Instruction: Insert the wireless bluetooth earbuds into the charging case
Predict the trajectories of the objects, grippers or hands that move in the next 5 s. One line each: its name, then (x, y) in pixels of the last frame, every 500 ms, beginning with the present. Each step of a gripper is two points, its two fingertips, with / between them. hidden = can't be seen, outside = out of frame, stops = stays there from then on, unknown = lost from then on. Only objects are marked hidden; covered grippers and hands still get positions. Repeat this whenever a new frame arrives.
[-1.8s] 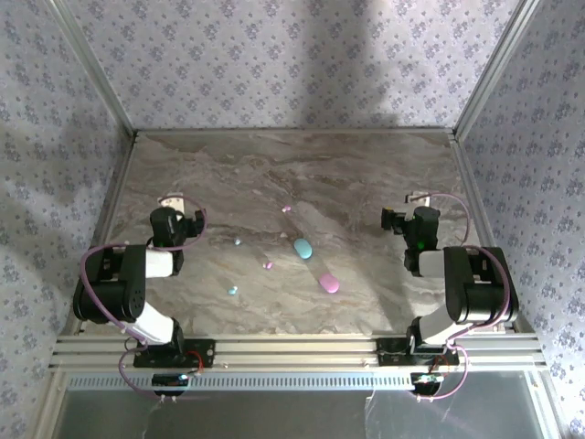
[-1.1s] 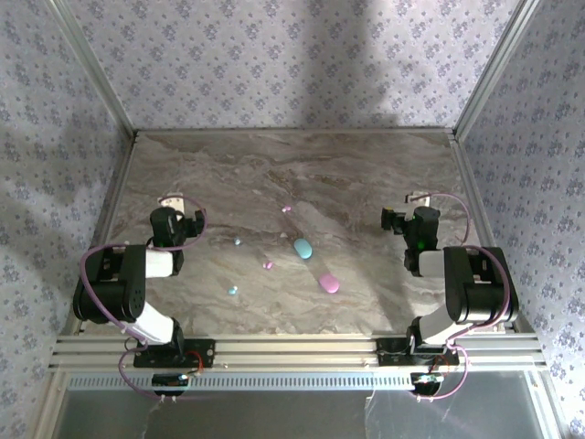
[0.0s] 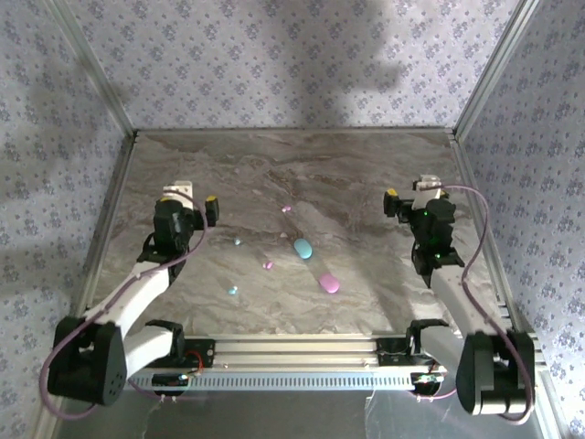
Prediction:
pink charging case: (329, 284) (329, 284) (329, 284) (329, 284) (329, 284) (331, 284) (332, 284) (333, 276) (333, 265) (331, 258) (328, 259)
robot's left gripper: (175, 199)/(209, 198) (206, 205)/(234, 199) (211, 230)/(236, 217) (222, 248)/(246, 234) (226, 247)/(250, 234) (225, 246)/(250, 233) (226, 246)/(251, 233) (237, 249)/(262, 239) (276, 259)/(295, 253) (297, 262)/(313, 255) (303, 262)/(319, 255)
robot's right gripper: (393, 190)/(428, 190) (399, 188)/(432, 197) (354, 228)/(379, 230) (323, 276)/(345, 268) (320, 284)/(339, 275) (323, 282)/(337, 275) (326, 283)/(339, 277) (327, 281)/(339, 276) (328, 257)/(339, 258) (327, 251)/(336, 255) (325, 252)/(333, 256)

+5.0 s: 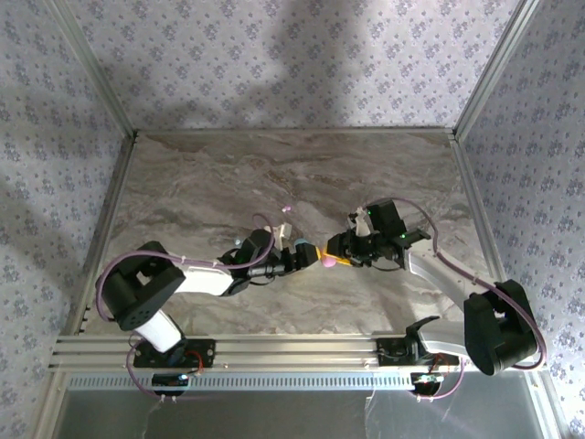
pink charging case: (328, 259) (329, 259) (329, 259) (330, 261) (330, 262) (332, 268) (327, 272) (317, 281) (311, 284) (306, 285) (306, 286)
robot's left gripper: (303, 262)/(319, 255) (305, 262)/(320, 254) (307, 262)/(323, 255) (306, 263)/(322, 255) (299, 267)/(317, 259) (291, 261)/(308, 255) (280, 258)/(296, 255) (285, 262)/(291, 260) (295, 269)/(298, 268) (296, 277)/(298, 276) (298, 280)/(299, 279)
robot's right gripper: (325, 252)/(333, 256) (325, 252)/(333, 257) (326, 252)/(333, 257) (328, 251)/(335, 256) (328, 253)/(335, 258) (332, 259)/(339, 264) (327, 263)/(334, 268) (314, 272)/(322, 276) (309, 277)/(317, 281) (304, 277)/(312, 281) (301, 276)/(308, 281)

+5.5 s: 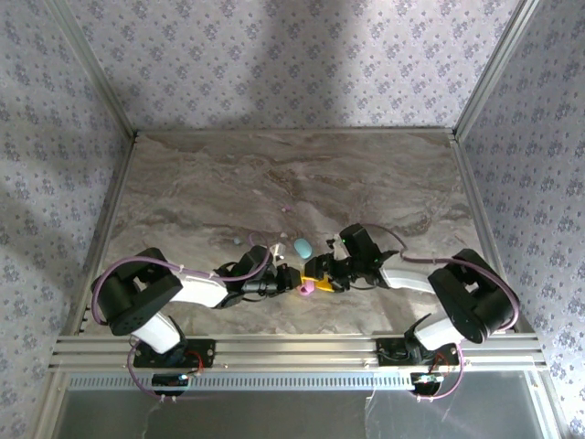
robot's left gripper: (301, 281)/(303, 280) (307, 280)/(312, 278) (290, 273)/(303, 269) (248, 271)/(274, 265) (232, 279)/(260, 273) (214, 278)/(245, 271) (213, 274)/(244, 270) (225, 265)/(255, 263) (228, 264)/(257, 262) (228, 264)/(257, 262) (236, 261)/(256, 262)
robot's right gripper: (302, 276)/(314, 284) (312, 272)/(327, 282) (317, 265)/(335, 273) (311, 273)/(335, 275) (313, 279)/(344, 277) (318, 286)/(349, 280) (321, 297)/(353, 290) (307, 297)/(336, 287) (314, 292)/(341, 282) (320, 286)/(347, 276) (310, 274)/(339, 266)

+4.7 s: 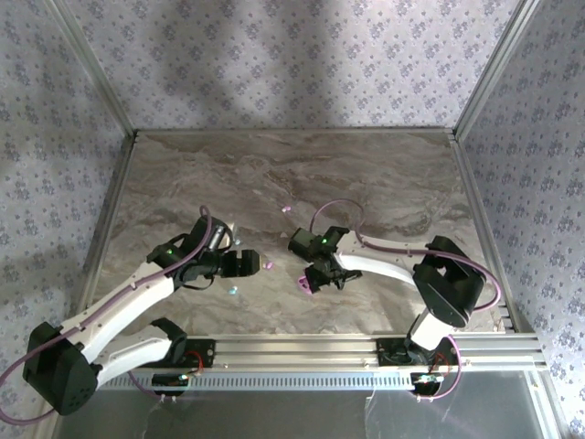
robot's left gripper: (229, 266)/(256, 264) (241, 258)/(257, 260) (261, 251)/(269, 254) (271, 255)/(276, 259) (270, 258)/(275, 262) (268, 260)/(273, 264) (265, 262)/(270, 266) (263, 263)/(269, 268) (259, 266)/(266, 271) (261, 268)/(264, 270) (277, 263)/(281, 265)
robot's right gripper: (321, 284)/(349, 274) (315, 258)/(344, 256) (336, 242)/(362, 248) (345, 240)/(370, 248) (348, 242)/(372, 250) (349, 244)/(373, 252) (349, 245)/(374, 254) stops

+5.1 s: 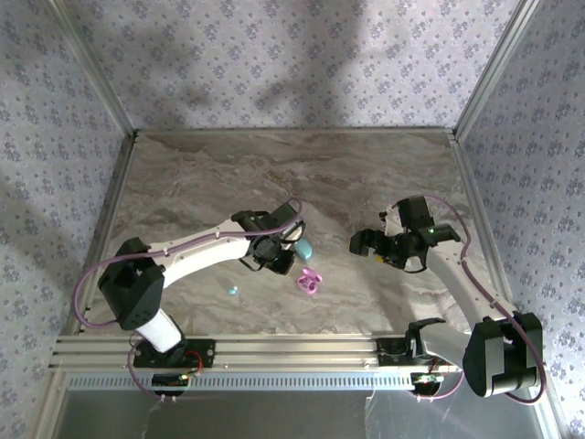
robot's left gripper: (282, 266)/(286, 268) (297, 273)/(301, 275) (301, 280)/(303, 281) (302, 281)/(304, 282) (303, 279)/(304, 280) (304, 280)/(306, 281) (306, 279)/(307, 280) (304, 277)/(307, 279) stops

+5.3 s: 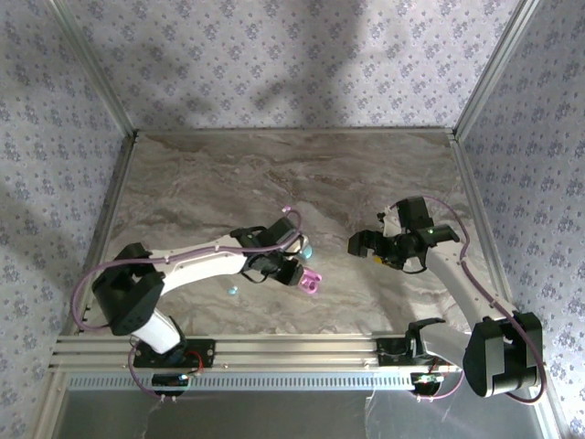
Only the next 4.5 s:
robot's left gripper: (290, 273)/(298, 277) (289, 272)/(292, 272) (296, 275)/(298, 275) (297, 286)/(299, 286) (280, 268)/(292, 268) (243, 233)/(271, 228) (222, 224)/(247, 215) stops
robot's right gripper: (349, 250)/(373, 259) (346, 254)/(370, 261) (346, 254)/(371, 261) (345, 254)/(371, 261) (346, 253)/(371, 259) (333, 235)/(360, 241) (290, 203)/(315, 207) (272, 193)/(295, 197) (270, 200)/(293, 204) (262, 212)/(285, 214)

